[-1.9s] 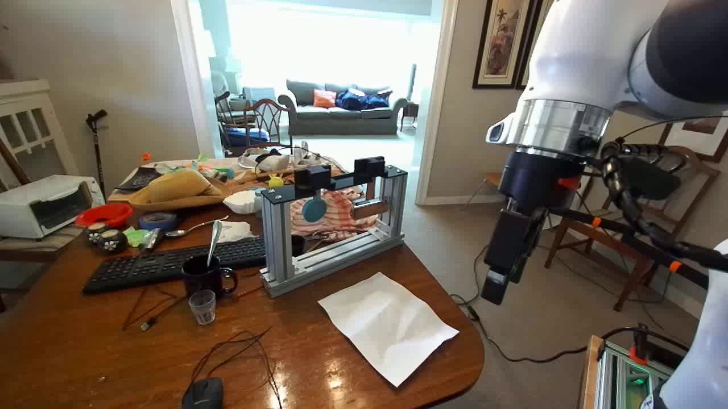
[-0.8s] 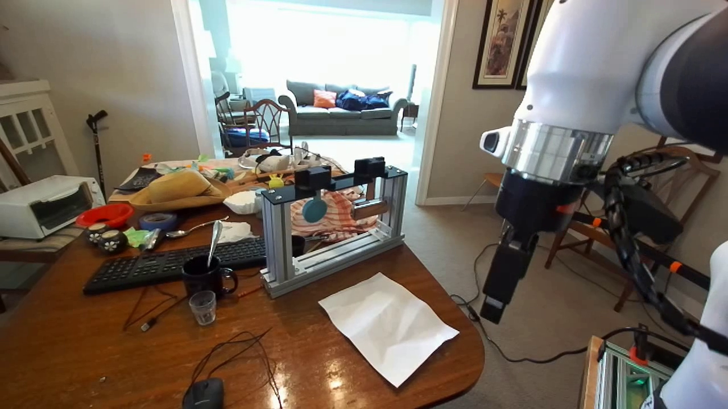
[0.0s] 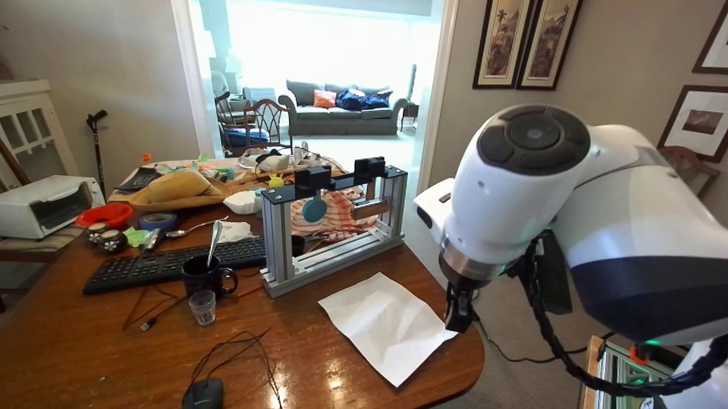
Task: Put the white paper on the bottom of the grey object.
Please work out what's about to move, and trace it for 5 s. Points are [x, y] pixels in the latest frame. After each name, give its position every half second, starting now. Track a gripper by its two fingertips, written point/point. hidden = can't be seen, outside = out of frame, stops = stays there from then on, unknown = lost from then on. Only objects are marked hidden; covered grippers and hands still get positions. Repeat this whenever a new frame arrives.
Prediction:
gripper: [452, 265]/[450, 315] [443, 271]/[443, 320] [435, 286]/[446, 336] [433, 309]/[453, 355] [432, 308]/[451, 354] [433, 310]/[452, 353] [440, 319]/[457, 362] [433, 311]/[449, 353] [427, 307]/[442, 346] [423, 312]/[440, 351] [421, 312]/[436, 350]

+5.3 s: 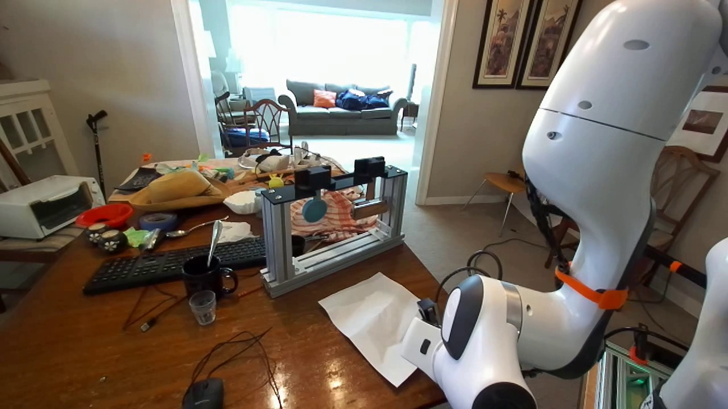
white sheet of paper: [388, 325] [388, 325] [384, 321] [379, 316] [377, 313] [381, 314] [400, 299] [416, 273] [417, 250] [418, 230] [408, 231]
gripper: [421, 311]/[434, 348] [421, 312]/[432, 344] [419, 313]/[429, 342] [413, 317]/[419, 336] [416, 329]/[416, 329] [420, 331]/[420, 332] [435, 304]/[435, 304] [445, 249]/[445, 249] [454, 220]/[453, 220] [438, 231]/[438, 231] [428, 235]/[427, 235]

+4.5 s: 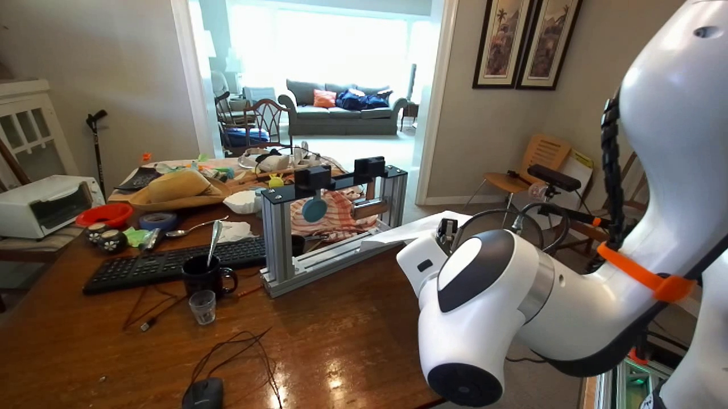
white sheet of paper: [419, 229] [409, 231] [399, 232] [384, 233] [366, 235] [352, 244] [351, 253] [355, 256] [355, 256] [355, 253] [359, 245]
gripper: [439, 230]/[439, 231] [429, 235]/[428, 235] [413, 240]/[413, 240] [398, 238]/[398, 238] [379, 236]/[379, 236] [364, 246]/[364, 246] [366, 250]/[366, 250] [376, 259]/[376, 260] [374, 274]/[374, 275] [372, 266]/[372, 266] [376, 255]/[376, 256]

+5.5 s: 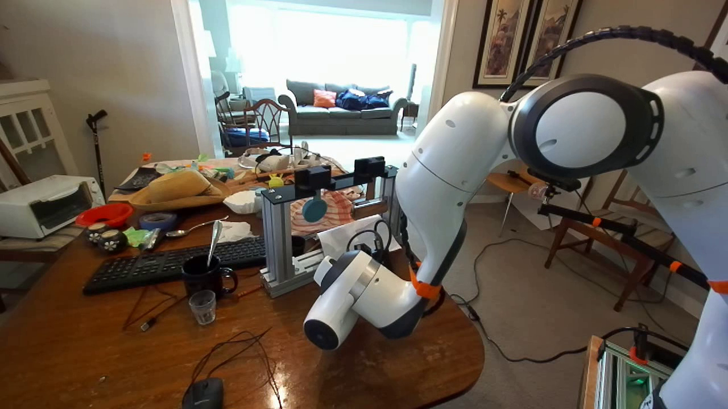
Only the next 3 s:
gripper: [372, 253]/[372, 253] [366, 254]/[367, 258] [354, 248]/[359, 269] [341, 247]/[348, 279] [350, 236]/[352, 274] [382, 226]/[373, 264] [402, 226]/[387, 263]

